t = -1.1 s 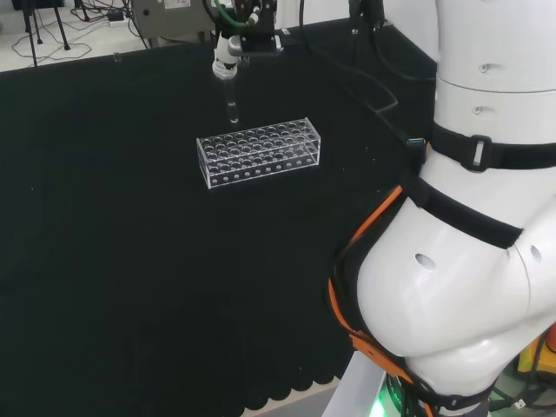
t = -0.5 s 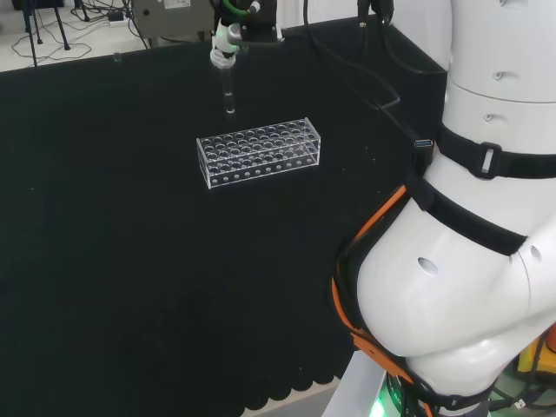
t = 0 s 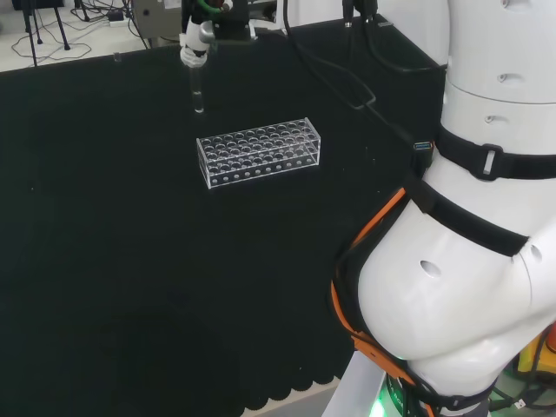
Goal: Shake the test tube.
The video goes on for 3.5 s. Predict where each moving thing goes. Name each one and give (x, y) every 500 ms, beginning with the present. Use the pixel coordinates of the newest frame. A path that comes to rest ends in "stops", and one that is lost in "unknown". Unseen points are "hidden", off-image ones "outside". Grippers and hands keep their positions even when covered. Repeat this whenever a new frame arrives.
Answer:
clear test tube: (196, 83) (219, 80) (251, 77) (275, 73) (230, 77) (220, 79) (259, 78) (281, 77)
robot's hand: (201, 56) (218, 53) (273, 47) (279, 45) (236, 49) (225, 51) (264, 51) (292, 48)

